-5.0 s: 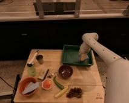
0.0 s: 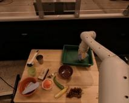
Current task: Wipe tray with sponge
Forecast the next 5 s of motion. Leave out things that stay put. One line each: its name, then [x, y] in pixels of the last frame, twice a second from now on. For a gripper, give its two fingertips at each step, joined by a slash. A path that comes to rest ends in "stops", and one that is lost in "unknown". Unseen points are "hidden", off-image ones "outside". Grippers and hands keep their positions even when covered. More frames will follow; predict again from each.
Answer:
blue sponge: [83, 57] [83, 57] [83, 57] [83, 57] [85, 57] [83, 56] [78, 59] [83, 60] [84, 57] [82, 59] [80, 61]
robot's right gripper: [81, 57]/[80, 56] [81, 57]/[80, 56] [81, 57]/[80, 56] [81, 57]/[81, 57] [83, 57]/[82, 56] [80, 56]/[79, 56] [77, 60]/[76, 59] [82, 59]/[82, 59] [81, 56]/[80, 55] [77, 59]/[76, 59] [80, 61]/[79, 60]

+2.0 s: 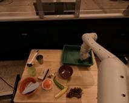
blue sponge: [85, 57] [83, 56] [78, 59] [83, 60] [84, 57] [82, 59] [80, 61] [83, 60] [82, 58] [79, 59] [81, 60]
robot's right gripper: [83, 57]/[82, 56] [80, 56]/[79, 56] [77, 60]/[76, 59] [82, 59]/[82, 59] [81, 56]/[80, 55] [77, 59]/[76, 59] [80, 61]/[79, 60] [82, 59]/[81, 58] [80, 57]/[79, 56] [78, 60]/[77, 59] [82, 60]/[81, 60]

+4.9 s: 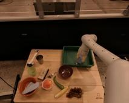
blue sponge: [80, 60] [82, 59] [84, 58] [82, 58] [81, 59] [83, 59] [84, 59] stops
robot's right gripper: [81, 60]/[81, 60] [84, 59]/[84, 58] [83, 58]/[82, 57] [79, 58]/[78, 57] [81, 59]/[80, 59] [84, 59]/[83, 59] stops

